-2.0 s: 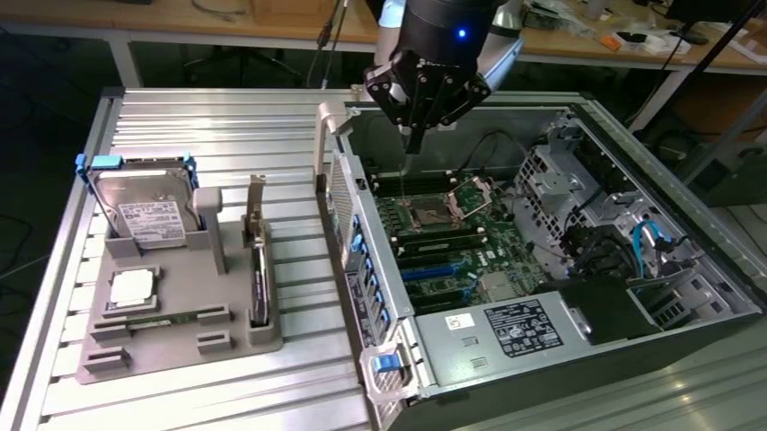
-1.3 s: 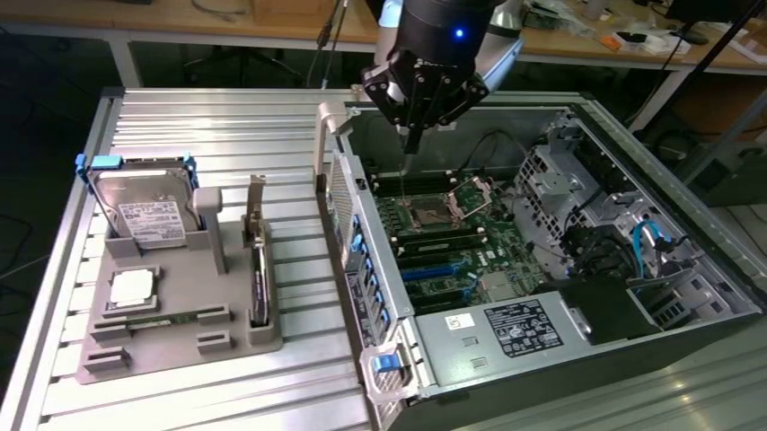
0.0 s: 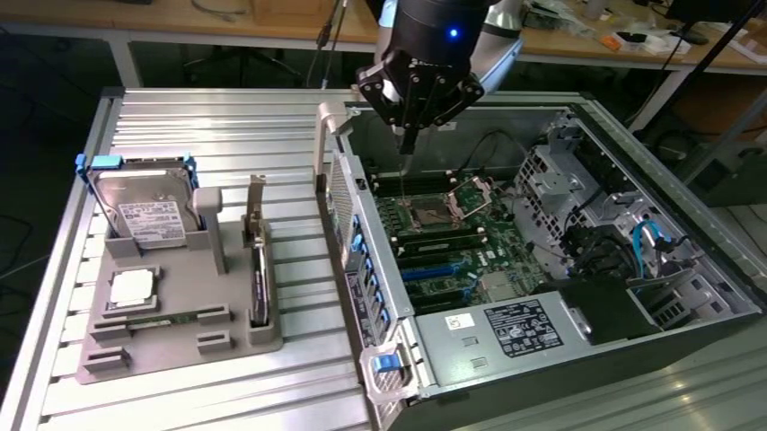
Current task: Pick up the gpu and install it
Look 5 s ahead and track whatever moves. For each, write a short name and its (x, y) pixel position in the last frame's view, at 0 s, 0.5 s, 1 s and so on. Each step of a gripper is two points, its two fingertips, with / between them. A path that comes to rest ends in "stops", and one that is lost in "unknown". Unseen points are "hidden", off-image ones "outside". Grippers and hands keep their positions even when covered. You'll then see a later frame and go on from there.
gripper: (404, 147)/(404, 147) (403, 147)/(402, 147) (402, 147)/(401, 147) (401, 147)/(400, 147) (400, 147)/(399, 147) (399, 147)/(398, 147) (396, 147)/(396, 147) (393, 148)/(392, 148) (391, 148)/(390, 148) stops

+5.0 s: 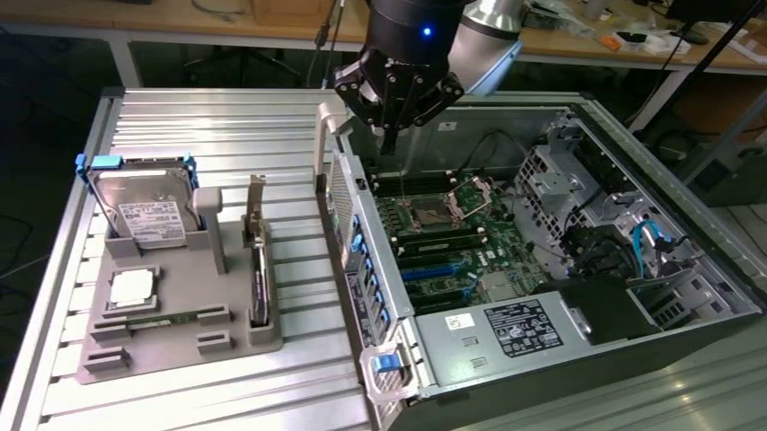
gripper: (385, 148)/(385, 148) (383, 148)/(383, 148) (381, 148)/(381, 148) (379, 148)/(378, 148) (377, 148)/(376, 148) (375, 148)/(375, 148) (374, 148)/(373, 148) (372, 149)/(371, 149) stops

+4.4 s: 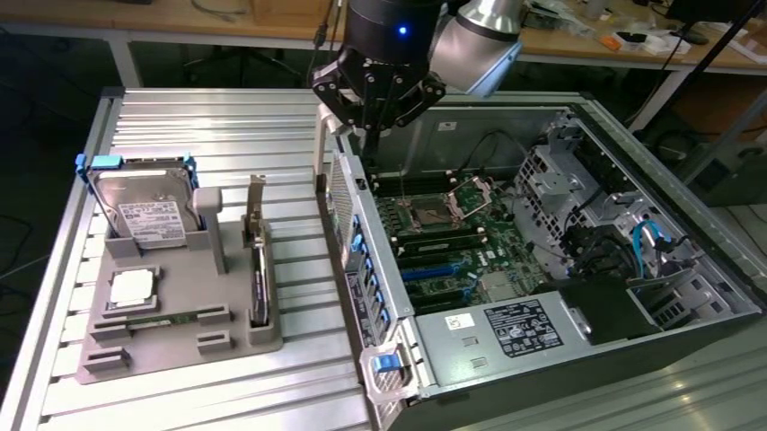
gripper: (368, 149)/(368, 149) (367, 149)/(366, 149) (366, 149)/(365, 149) (364, 149)/(364, 149) (363, 149)/(363, 149) (362, 149)/(361, 149) (359, 149)/(359, 149) (350, 149)/(350, 149) (343, 150)/(343, 150) (333, 150)/(332, 150) (314, 151)/(313, 151)

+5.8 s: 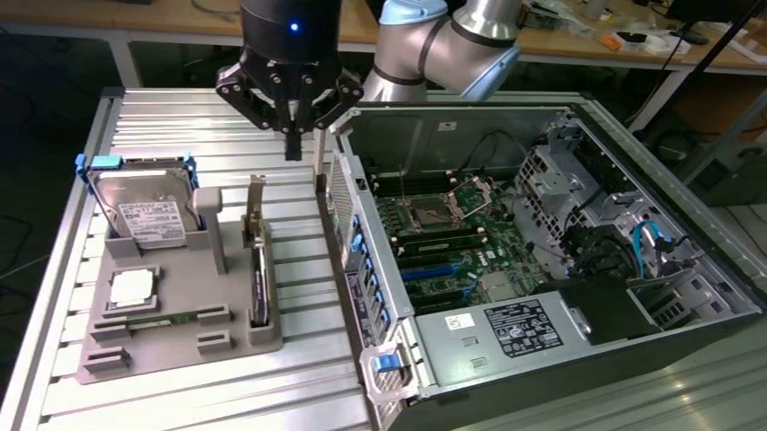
gripper: (293, 153)/(292, 153) (279, 154)/(278, 154) (269, 154)/(269, 154) (265, 154)/(264, 155) (265, 155)/(264, 155) (265, 155)/(264, 155) (277, 154)/(251, 155) (284, 153)/(245, 154) stops

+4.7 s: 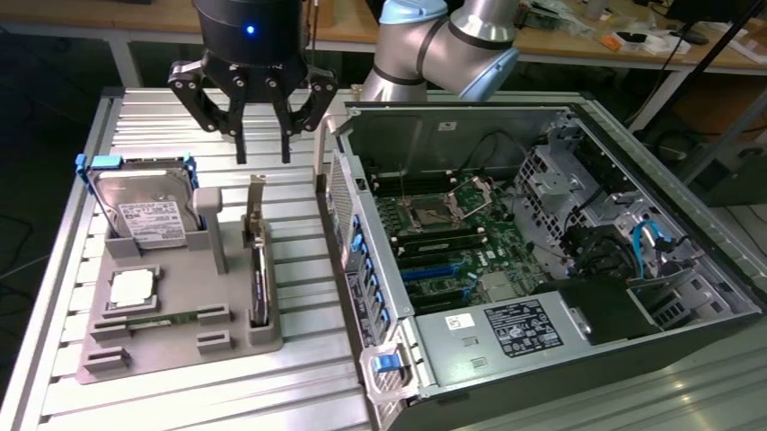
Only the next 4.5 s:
gripper: (284, 155)/(245, 156) (284, 158)/(245, 159) (284, 161)/(245, 162) (284, 162)/(246, 163) (284, 164)/(246, 165) (284, 165)/(246, 166) stops

